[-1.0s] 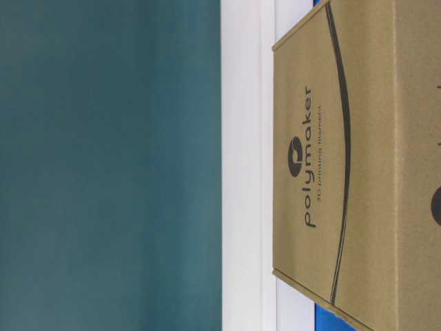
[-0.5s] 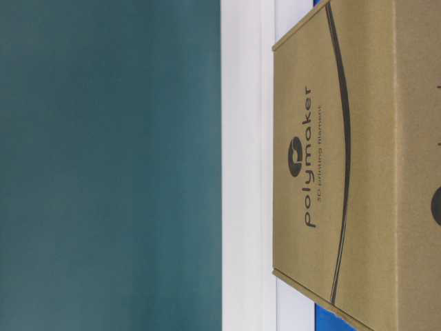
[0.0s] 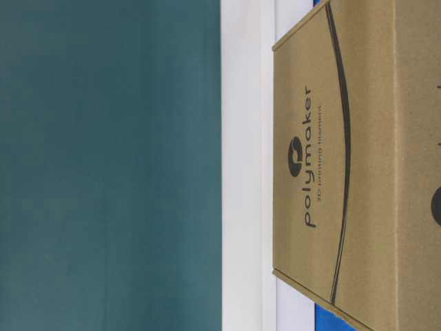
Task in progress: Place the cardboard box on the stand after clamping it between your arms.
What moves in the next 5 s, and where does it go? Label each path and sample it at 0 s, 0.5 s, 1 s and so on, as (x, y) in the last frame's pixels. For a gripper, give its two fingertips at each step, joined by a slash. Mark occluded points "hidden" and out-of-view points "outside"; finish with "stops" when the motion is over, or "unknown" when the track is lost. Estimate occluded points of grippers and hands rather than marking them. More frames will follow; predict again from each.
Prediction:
brown cardboard box: (380, 163) (380, 163) (380, 163) (380, 162) (381, 161) (382, 161) (320, 160) (218, 161) (217, 161) (212, 159) (206, 156)
left gripper: outside outside outside outside (370, 324)/(346, 297) (369, 321)/(344, 294) (295, 324)/(278, 300) (194, 329)/(191, 303) (195, 326)/(191, 301) (201, 313)/(193, 292) (206, 299)/(194, 282)
right gripper: outside outside outside outside (373, 2)/(350, 19) (372, 4)/(350, 23) (308, 6)/(292, 26) (200, 7)/(189, 29) (204, 9)/(192, 34) (209, 14)/(194, 50) (214, 18)/(197, 65)

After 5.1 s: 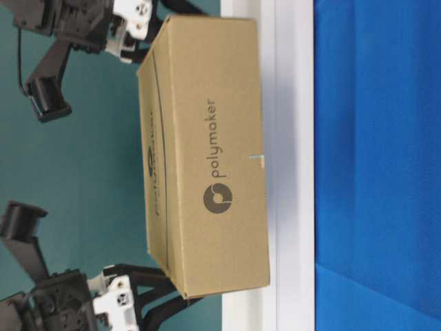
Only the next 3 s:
brown cardboard box: (205, 156) (196, 152) (197, 154) (202, 161) (206, 162) (210, 160) (214, 157)
left gripper: (207, 297)/(194, 280) (187, 271)/(178, 260) (192, 264)/(184, 254) (203, 270)/(194, 259) (204, 269)/(194, 259) (202, 264)/(194, 254) (200, 259)/(193, 249)
right gripper: (215, 19)/(197, 68) (221, 32)/(202, 73) (218, 48)/(198, 83) (204, 58)/(190, 92) (209, 59)/(195, 93) (219, 58)/(204, 90) (228, 56)/(212, 87)

